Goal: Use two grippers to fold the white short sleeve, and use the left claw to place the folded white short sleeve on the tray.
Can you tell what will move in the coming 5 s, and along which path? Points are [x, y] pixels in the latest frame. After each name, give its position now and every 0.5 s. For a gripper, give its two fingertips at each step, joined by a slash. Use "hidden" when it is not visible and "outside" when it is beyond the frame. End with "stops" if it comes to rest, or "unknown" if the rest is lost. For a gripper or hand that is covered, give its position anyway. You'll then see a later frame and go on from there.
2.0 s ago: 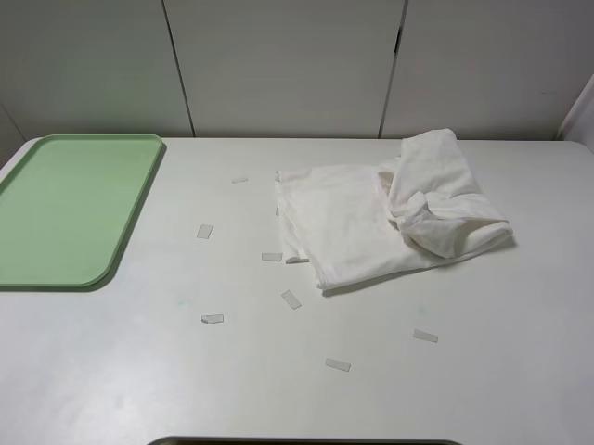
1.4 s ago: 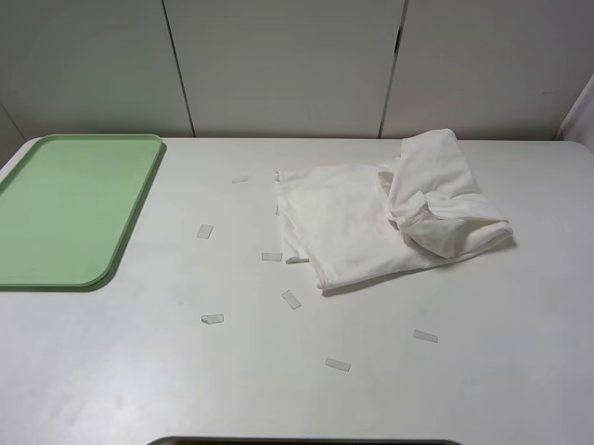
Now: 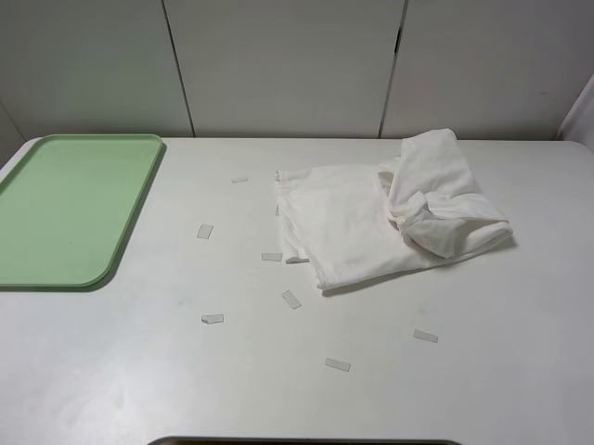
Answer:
white short-sleeve shirt: [390, 214] [390, 214] [390, 214] [390, 214] [390, 214] [390, 214] [390, 215] [390, 215] [390, 216] [356, 223] [288, 224]
black robot gripper: outside outside [135, 179]/[58, 181] [171, 190]/[98, 191] [233, 207]/[166, 209] [294, 225]/[233, 227] [318, 234]/[271, 235] [313, 235]/[285, 235] [307, 236]/[299, 235] [267, 234]/[261, 232] [205, 201]/[198, 197]

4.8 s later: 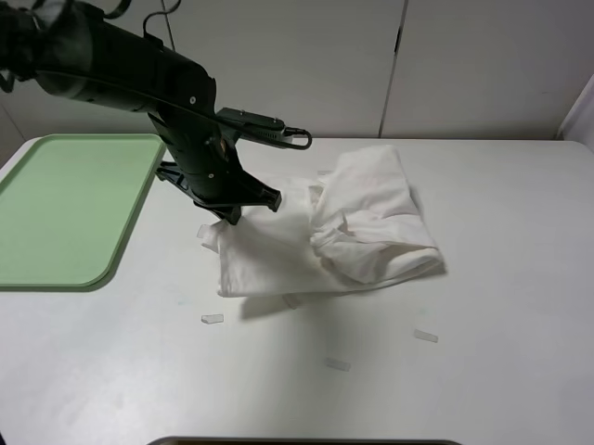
white short-sleeve shirt: [329, 227] [230, 221] [236, 227] [243, 231] [252, 232] [261, 233] [264, 234] stops
black robot gripper: [235, 223]/[228, 221] [164, 169]/[157, 166] [203, 183]/[197, 179] [239, 196]/[232, 192] [273, 208]/[266, 204] [306, 220]/[299, 215] [318, 230]/[287, 201] [311, 228]/[272, 186] [287, 226]/[255, 182] [256, 226]/[231, 185] [247, 226]/[226, 194]

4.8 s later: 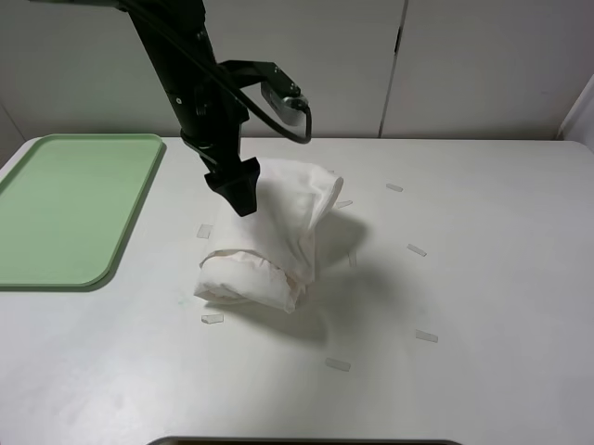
white short-sleeve shirt: [265, 235] [266, 240] [268, 246] [269, 246] [269, 241] [269, 239] [283, 247] [290, 249] [284, 245] [217, 229] [139, 209]
black robot gripper: [243, 216]/[222, 184] [252, 240]/[232, 209] [262, 264]/[243, 234] [251, 259]/[225, 229] [227, 236]/[187, 204] [225, 244]/[173, 219] [256, 260]/[205, 242] [268, 261]/[242, 251] [259, 253]/[245, 247] [190, 234]/[177, 229] [110, 214]/[98, 209]

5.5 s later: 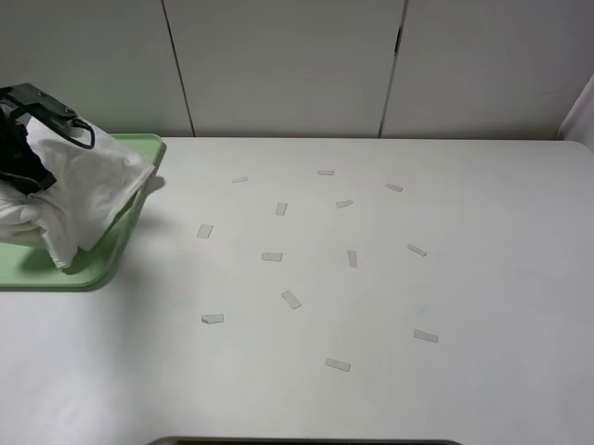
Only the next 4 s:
white short-sleeve shirt: [63, 191] [55, 193] [47, 194] stops
black robot gripper: [33, 195]/[21, 189] [46, 192]/[12, 181] [58, 190]/[2, 173] outside outside outside outside outside outside

